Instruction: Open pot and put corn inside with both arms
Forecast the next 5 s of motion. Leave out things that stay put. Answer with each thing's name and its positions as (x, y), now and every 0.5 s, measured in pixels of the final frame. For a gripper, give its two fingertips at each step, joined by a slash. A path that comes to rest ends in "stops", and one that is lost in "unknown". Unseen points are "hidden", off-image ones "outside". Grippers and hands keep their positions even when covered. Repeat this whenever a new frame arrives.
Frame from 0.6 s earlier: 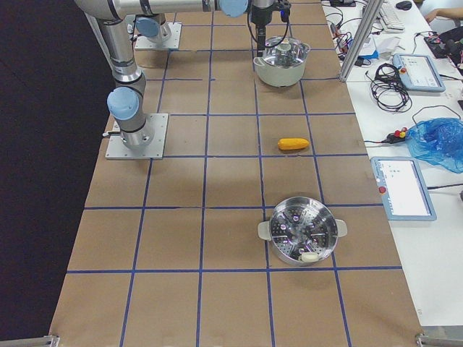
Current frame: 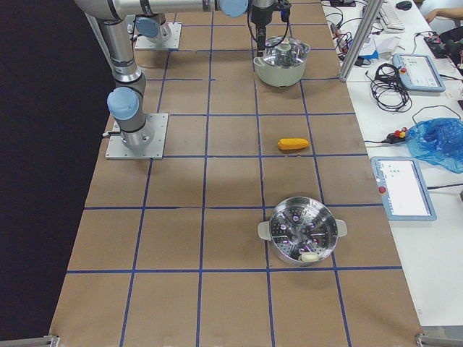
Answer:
yellow corn cob: (293, 144) (293, 144) (293, 144) (293, 144) (293, 144) (293, 140) (296, 124) (298, 104) (299, 70) (290, 53) (286, 57)
right gripper: (260, 56)/(260, 52) (275, 83)/(276, 78) (289, 110)/(291, 104) (294, 126)/(295, 120) (295, 139)/(295, 133) (297, 146)/(296, 140) (298, 131)/(298, 124) (300, 110)/(300, 104) (301, 75)/(301, 70) (291, 59)/(291, 54) (286, 60)/(286, 56)
left gripper: outside outside (267, 15)/(267, 12) (272, 26)/(272, 21) (279, 39)/(279, 35) (283, 48)/(283, 43) (283, 42)/(283, 38) (282, 33)/(282, 30) (278, 19)/(278, 16) (274, 21)/(274, 18) (272, 26)/(272, 23)

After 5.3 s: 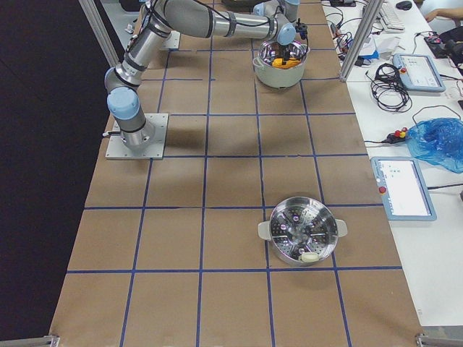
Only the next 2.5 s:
right gripper: (284, 65)/(284, 60) (283, 51)/(283, 46) (274, 51)/(274, 46) (263, 52)/(263, 48) (259, 53)/(259, 49) (259, 54)/(259, 49)

